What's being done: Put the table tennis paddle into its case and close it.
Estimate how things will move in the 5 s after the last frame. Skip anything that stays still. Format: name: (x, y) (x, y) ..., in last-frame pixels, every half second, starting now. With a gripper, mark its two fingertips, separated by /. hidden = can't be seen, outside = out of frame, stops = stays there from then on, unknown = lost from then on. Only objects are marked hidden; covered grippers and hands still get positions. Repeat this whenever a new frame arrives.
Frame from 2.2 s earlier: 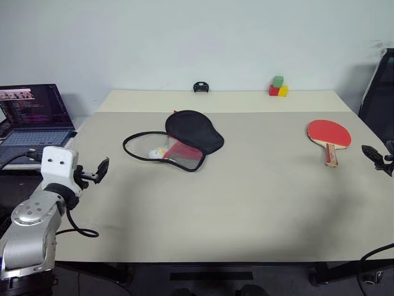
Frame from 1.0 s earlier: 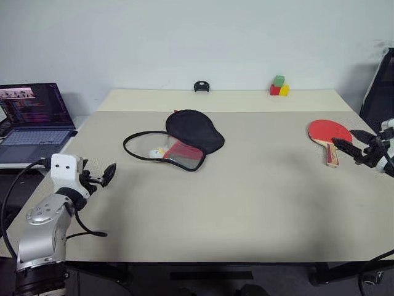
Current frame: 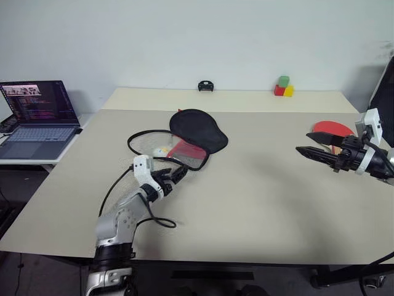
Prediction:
red table tennis paddle: (334, 139) (335, 139) (336, 139) (336, 139) (336, 139) (336, 139) (335, 139) (334, 138) (334, 137) (330, 135) (326, 133)
black and red paddle case: (184, 139) (185, 139) (189, 141) (208, 153) (222, 164) (199, 160) (193, 158) (191, 158) (190, 158) (187, 158) (184, 159)
white duck zipper charm: (162, 153) (163, 152) (167, 150) (175, 149) (182, 148) (183, 147) (181, 148) (180, 148) (179, 148) (175, 148) (172, 148)
left gripper: (187, 165)/(171, 168) (195, 155)/(179, 159) (199, 159)/(192, 160) (214, 175)/(210, 174) (220, 189)/(217, 187) (191, 185)/(188, 183) (183, 184)/(178, 181) (154, 185)/(146, 180) (125, 155)/(114, 153) (136, 145)/(126, 141) (144, 148)/(135, 143)
right gripper: (295, 148)/(306, 134) (295, 148)/(306, 135) (299, 147)/(310, 134) (303, 155)/(313, 140) (306, 164)/(315, 148) (301, 166)/(309, 149) (288, 166)/(296, 150) (274, 163)/(282, 149) (242, 151)/(251, 143) (225, 154)/(236, 150) (215, 160)/(226, 157)

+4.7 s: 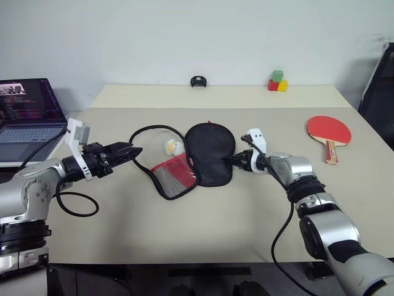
black and red paddle case: (186, 158) (183, 159) (181, 156) (200, 156) (217, 160) (229, 163) (234, 163) stops
white duck zipper charm: (174, 147) (171, 148) (169, 149) (174, 148) (180, 147) (191, 146) (197, 146) stops
left gripper: (143, 149)/(134, 144) (145, 148)/(136, 142) (145, 148)/(136, 142) (163, 150)/(155, 143) (178, 151)/(171, 144) (187, 153)/(181, 145) (190, 154)/(185, 146) (192, 153)/(186, 145) (192, 153)/(186, 145) (194, 152)/(188, 144) (195, 151)/(189, 143)
right gripper: (222, 158)/(233, 155) (211, 161)/(221, 157) (214, 160)/(219, 157) (234, 161)/(238, 158) (251, 165)/(255, 162) (264, 168)/(268, 165) (270, 166)/(274, 163) (278, 160)/(288, 156) (301, 151)/(321, 145) (311, 149)/(333, 144) (316, 151)/(331, 148)

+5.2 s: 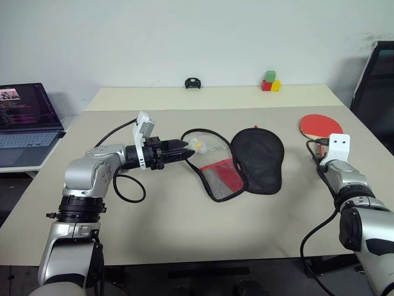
red table tennis paddle: (323, 133) (323, 147) (324, 164) (320, 173) (316, 171) (319, 163) (322, 154) (308, 138) (258, 141) (257, 150) (254, 152)
left gripper: (195, 151)/(189, 143) (199, 161)/(193, 151) (205, 171)/(200, 159) (213, 172)/(207, 161) (209, 172)/(205, 161) (203, 170)/(198, 159) (197, 167)/(191, 157) (191, 166)/(185, 155) (188, 165)/(182, 154) stops
right gripper: (319, 152)/(331, 150) (324, 174)/(337, 171) (328, 200)/(343, 195) (320, 211)/(341, 204) (306, 195)/(330, 189) (311, 185)/(331, 181) (316, 175)/(332, 173) (304, 160)/(317, 158) (258, 162)/(270, 160) (256, 169)/(267, 167) (252, 171)/(266, 168)

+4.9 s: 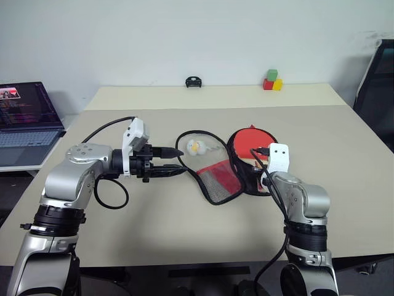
black and red paddle case: (230, 165) (230, 165) (230, 165) (230, 165) (234, 164) (236, 162) (260, 154) (260, 159) (261, 159) (258, 159) (254, 158)
left gripper: (188, 168)/(184, 154) (187, 168)/(183, 153) (183, 172)/(177, 159) (183, 176)/(176, 166) (193, 177)/(185, 167) (209, 170)/(203, 160) (253, 146)/(244, 136) (244, 143)/(235, 132) (207, 158)/(201, 144) (199, 152)/(192, 138) (190, 158)/(184, 144)
right gripper: (254, 171)/(265, 170) (244, 168)/(271, 163) (248, 165)/(268, 156) (255, 162)/(270, 146) (257, 163)/(270, 145) (260, 165)/(272, 148) (267, 162)/(280, 145) (270, 160)/(286, 148) (271, 160)/(289, 157) (267, 168)/(284, 166) (263, 168)/(275, 165)

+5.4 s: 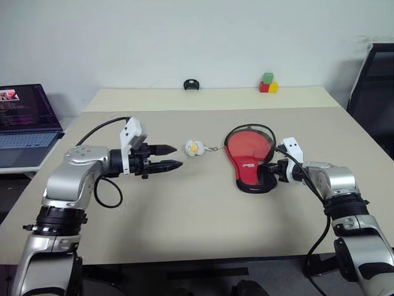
red table tennis paddle: (250, 152) (226, 161) (219, 176) (221, 186) (223, 193) stops
black and red paddle case: (251, 157) (227, 167) (221, 183) (222, 195) (224, 203) (226, 206) stops
white duck zipper charm: (195, 148) (187, 148) (185, 152) (188, 155) (190, 160) stops
left gripper: (183, 163)/(177, 149) (175, 192)/(171, 176) (175, 208)/(172, 191) (178, 217)/(176, 198) (179, 224)/(177, 206) (180, 226)/(180, 207) (183, 226)/(182, 207) (187, 203)/(181, 188) (175, 181)/(165, 172) (180, 167)/(164, 158) (198, 160)/(183, 150)
right gripper: (260, 167)/(268, 165) (236, 176)/(244, 175) (229, 193)/(237, 193) (229, 206)/(237, 206) (231, 215)/(239, 215) (233, 216)/(242, 216) (246, 209)/(263, 207) (239, 184)/(258, 171) (218, 186)/(232, 170) (212, 191)/(226, 175) (208, 193)/(223, 178)

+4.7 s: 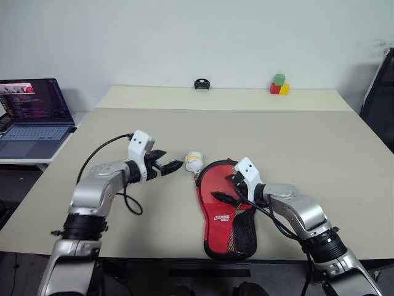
white duck zipper charm: (194, 162) (193, 162) (195, 163) (196, 163) (200, 160) (212, 150) hidden hidden hidden hidden (247, 158)
left gripper: (183, 162)/(166, 152) (200, 163)/(186, 152) (204, 167)/(192, 157) (202, 166)/(194, 158) (206, 163)/(199, 157) (215, 153)/(211, 148) (233, 152)/(228, 146) (251, 150)/(245, 145) (241, 147)/(232, 140) (225, 143)/(212, 133) (215, 139)/(199, 128)
right gripper: (211, 193)/(225, 177) (208, 193)/(223, 178) (210, 193)/(225, 177) (215, 195)/(230, 177) (215, 197)/(230, 179) (215, 197)/(230, 180) (216, 198)/(231, 182) stops

